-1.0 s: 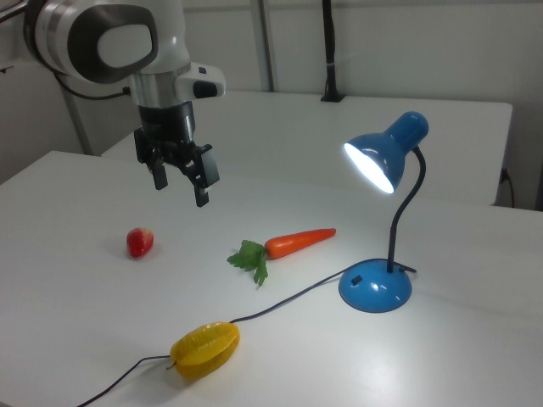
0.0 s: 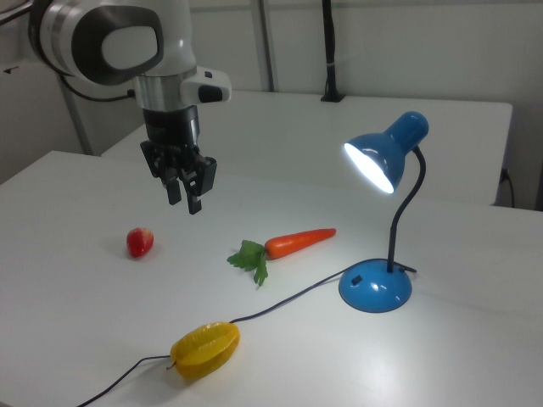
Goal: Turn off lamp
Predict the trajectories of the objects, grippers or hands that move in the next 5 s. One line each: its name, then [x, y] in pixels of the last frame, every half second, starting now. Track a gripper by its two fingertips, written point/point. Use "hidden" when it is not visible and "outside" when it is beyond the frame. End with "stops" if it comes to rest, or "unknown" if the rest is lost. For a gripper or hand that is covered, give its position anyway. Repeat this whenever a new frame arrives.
gripper: [201, 212]/[181, 203] [194, 209]/[193, 209] [246, 236]/[246, 236] [310, 267]/[310, 267] [348, 272]/[348, 271] [360, 269]/[359, 269] [359, 277]/[359, 277] [359, 276]/[359, 276] [359, 277]/[359, 277] [358, 281]/[358, 281] [358, 282]/[358, 282]

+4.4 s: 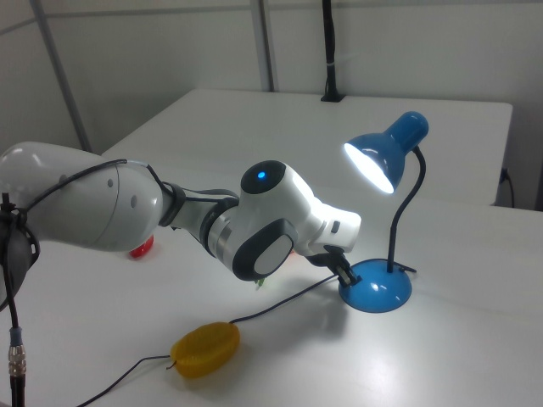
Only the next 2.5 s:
gripper: [358, 280]/[358, 280] [358, 282]/[358, 282] [350, 282]/[350, 281] [269, 240]/[269, 240] [200, 213]/[194, 210] [203, 206]/[169, 191]

